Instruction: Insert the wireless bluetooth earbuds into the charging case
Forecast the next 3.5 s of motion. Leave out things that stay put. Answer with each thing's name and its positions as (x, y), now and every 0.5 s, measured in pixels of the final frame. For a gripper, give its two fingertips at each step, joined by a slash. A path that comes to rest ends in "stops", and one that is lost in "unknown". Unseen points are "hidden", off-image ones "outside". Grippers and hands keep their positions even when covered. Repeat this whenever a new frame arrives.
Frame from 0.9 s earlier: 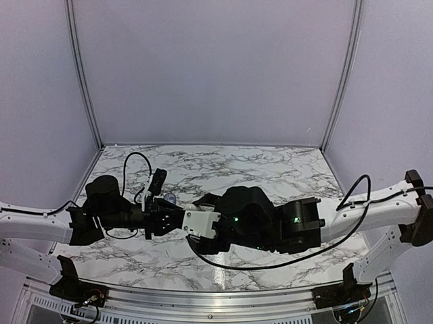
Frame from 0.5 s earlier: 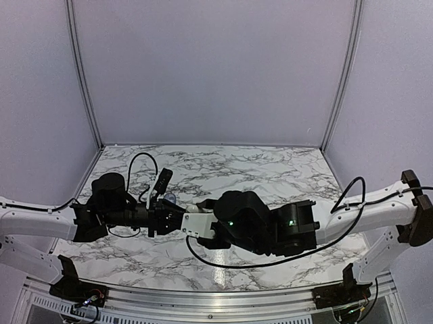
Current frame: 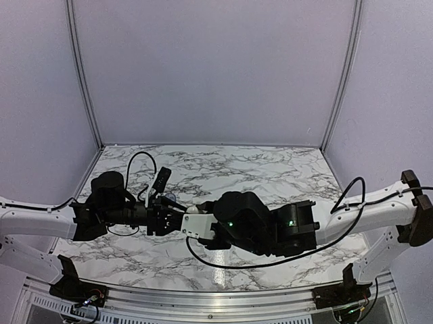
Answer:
white earbud charging case: (193, 212) hidden hidden hidden hidden (191, 201) stops
robot's left gripper: (190, 212)/(192, 220) (150, 185)/(164, 193) (126, 183)/(148, 180) (121, 186)/(142, 183) (120, 187)/(142, 183) (127, 184)/(150, 181) (139, 174)/(164, 173) (136, 200)/(159, 198)
robot's right gripper: (195, 225)/(199, 207) (197, 206)/(205, 192) (187, 204)/(198, 199) (186, 204)/(197, 203) (184, 203)/(201, 203) (196, 171)/(222, 171) (258, 165)/(282, 166) (257, 190)/(278, 187)

